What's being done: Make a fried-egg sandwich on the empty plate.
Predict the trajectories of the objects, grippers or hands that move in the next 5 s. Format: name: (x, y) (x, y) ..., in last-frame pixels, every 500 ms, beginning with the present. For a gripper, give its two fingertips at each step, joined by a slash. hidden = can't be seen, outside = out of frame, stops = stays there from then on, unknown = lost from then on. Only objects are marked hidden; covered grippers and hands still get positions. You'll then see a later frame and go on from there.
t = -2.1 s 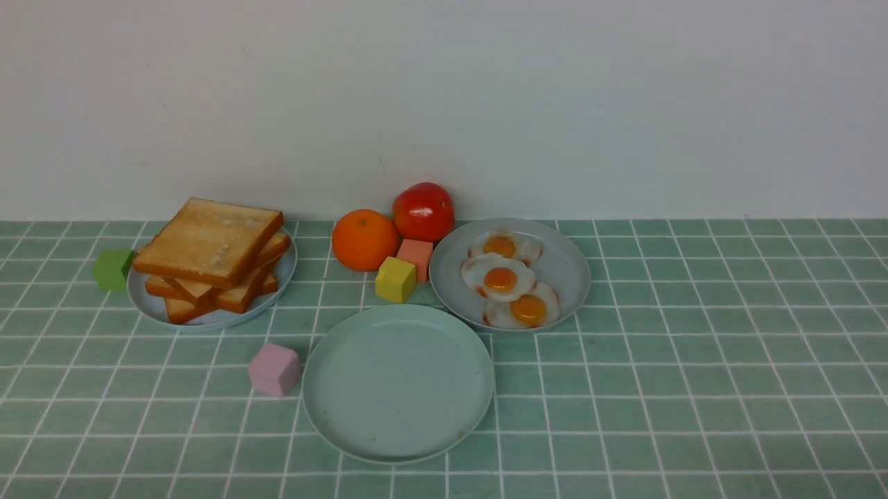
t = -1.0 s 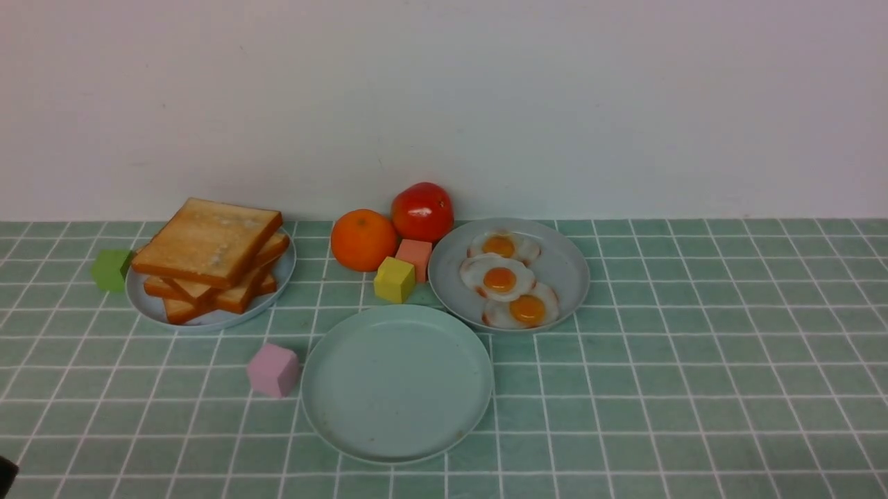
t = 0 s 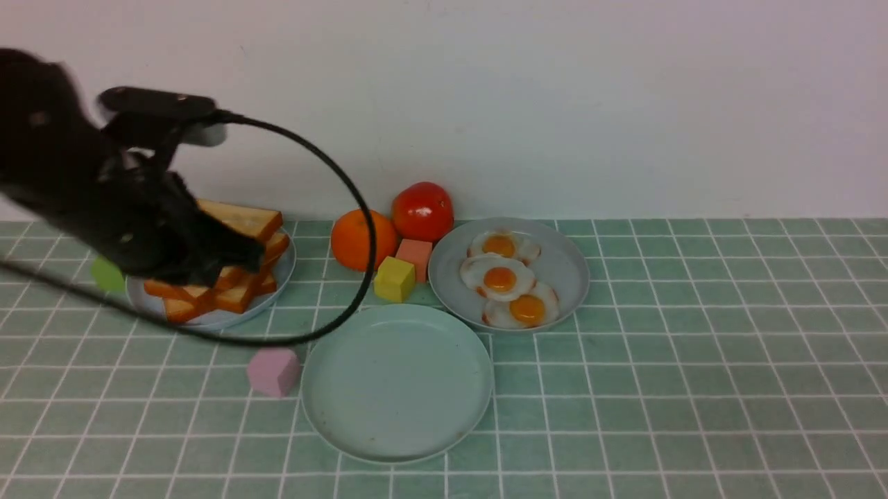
toast slice: (209, 241) (208, 243) (207, 244) (204, 236) (220, 244) (353, 330) (404, 374) (402, 381) stops
robot's left gripper: (208, 279)/(209, 279) (219, 243)/(223, 244) (217, 250)/(263, 268) (227, 260)/(242, 267) (247, 231)/(261, 238) (409, 370)/(420, 382) (396, 347)/(437, 392) (314, 253)/(314, 253) (172, 339)/(172, 340) (169, 333)/(169, 333) (169, 333)/(169, 333)
robot's right gripper: outside outside outside outside outside outside outside (647, 314)/(689, 316) (524, 273)/(555, 280) (512, 262)/(539, 272) (505, 263)/(531, 273)

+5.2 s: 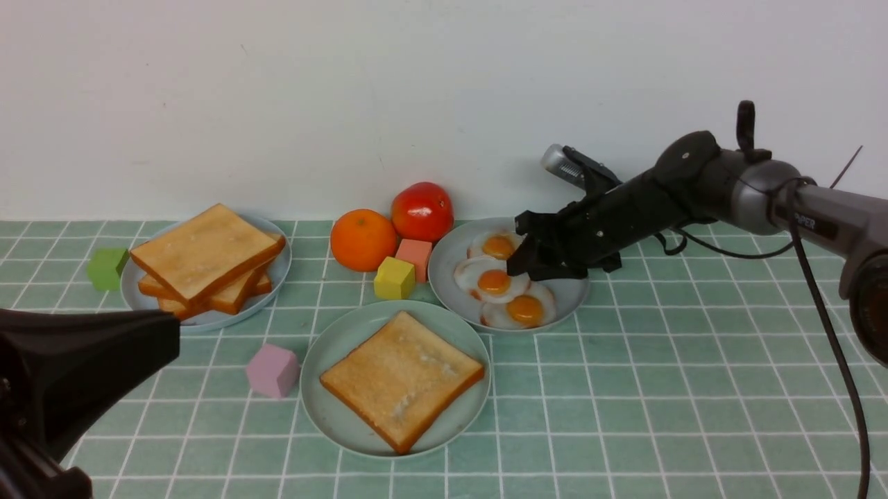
fried egg: (493, 280) (494, 275) (523, 247) (437, 314) (411, 341) (396, 367) (400, 374) stops
robot's left gripper: (169, 333)/(169, 333) (159, 350)/(159, 350) (86, 353)/(86, 353) (47, 354)/(47, 354) (98, 299)/(99, 299) (104, 297)/(105, 297) (198, 337)/(198, 337) (232, 254)/(232, 255) (192, 259)/(221, 278) (197, 268)/(226, 292) (189, 240)/(199, 246)
robot's right gripper: (508, 266)/(526, 273) (516, 251)/(521, 253) (549, 209)/(554, 210) (449, 276)/(454, 277) (409, 314)/(414, 315) (418, 338)/(432, 340) (546, 280)/(566, 276) (805, 291)/(807, 290) (876, 339)/(878, 338) (848, 347)/(850, 346) (842, 359)/(845, 358)

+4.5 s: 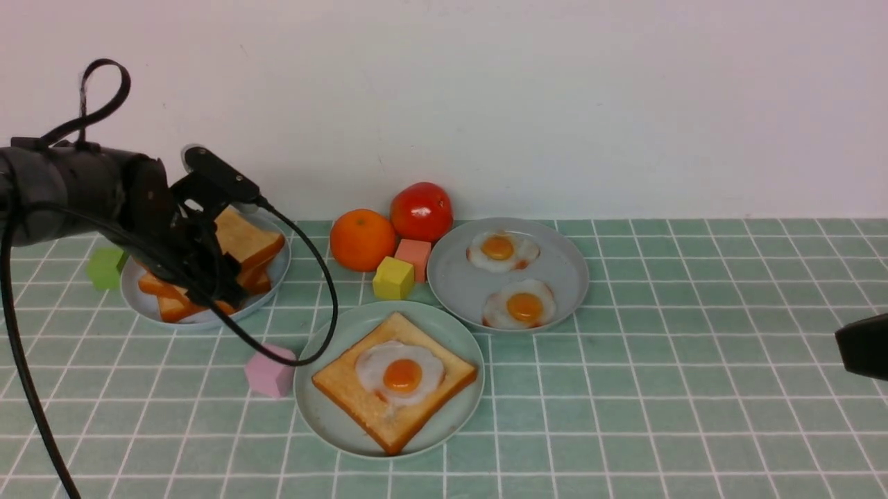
toast slice: (209, 254) (186, 243) (375, 348) (389, 353) (400, 369) stops
robot's left gripper: (196, 269)/(227, 294) (192, 250)/(202, 256) (367, 363)/(375, 371) (396, 372)/(404, 380) (395, 364)/(424, 392) (376, 300)/(398, 313) (161, 407)/(161, 407) outside outside stops
robot's right gripper: (850, 347)/(852, 346) (842, 358)/(845, 357) (843, 362)/(846, 361) (844, 406)/(848, 404) (846, 415)/(851, 412) (865, 412)/(870, 409) outside outside outside outside outside

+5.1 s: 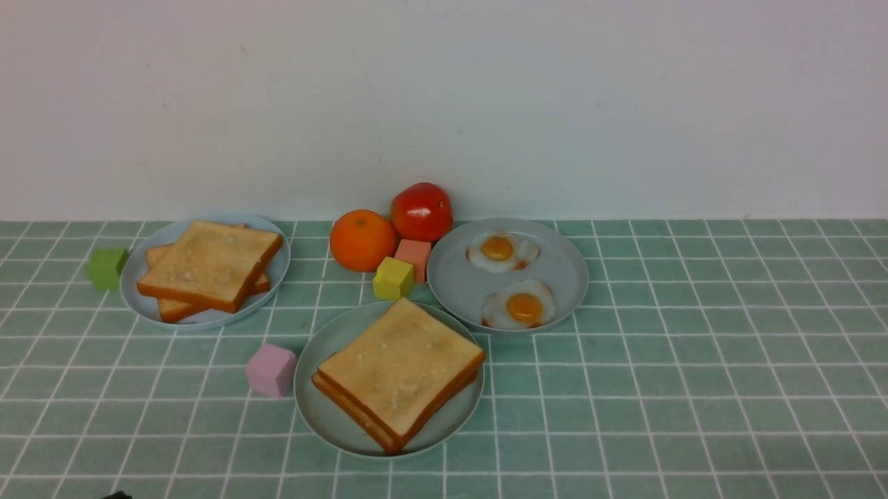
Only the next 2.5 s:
robot's left gripper: outside outside outside (6, 476)/(7, 476) outside outside

